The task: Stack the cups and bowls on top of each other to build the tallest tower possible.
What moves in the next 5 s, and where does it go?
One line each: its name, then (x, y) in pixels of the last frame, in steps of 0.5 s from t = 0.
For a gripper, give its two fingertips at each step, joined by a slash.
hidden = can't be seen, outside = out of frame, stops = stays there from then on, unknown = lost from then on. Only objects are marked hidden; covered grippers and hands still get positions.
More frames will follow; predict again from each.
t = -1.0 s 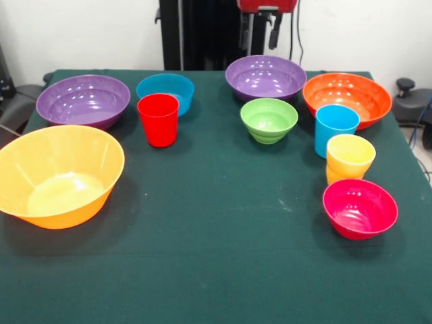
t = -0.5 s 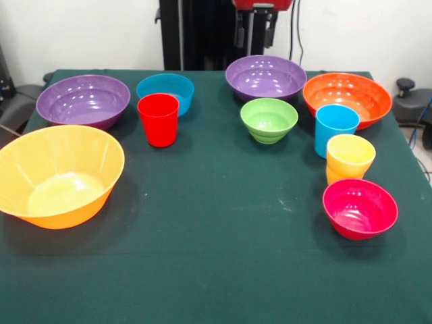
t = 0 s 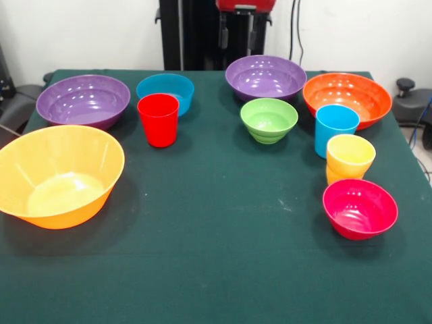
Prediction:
gripper: (252, 48)/(230, 48) (250, 51)/(229, 50) (249, 56)/(228, 56) (251, 57)/(230, 57) (252, 53)/(231, 53) (255, 50)/(233, 50) (255, 50)/(233, 50) (255, 50)/(234, 50) (256, 50)/(234, 50) (256, 50)/(234, 50) (259, 45)/(237, 45)

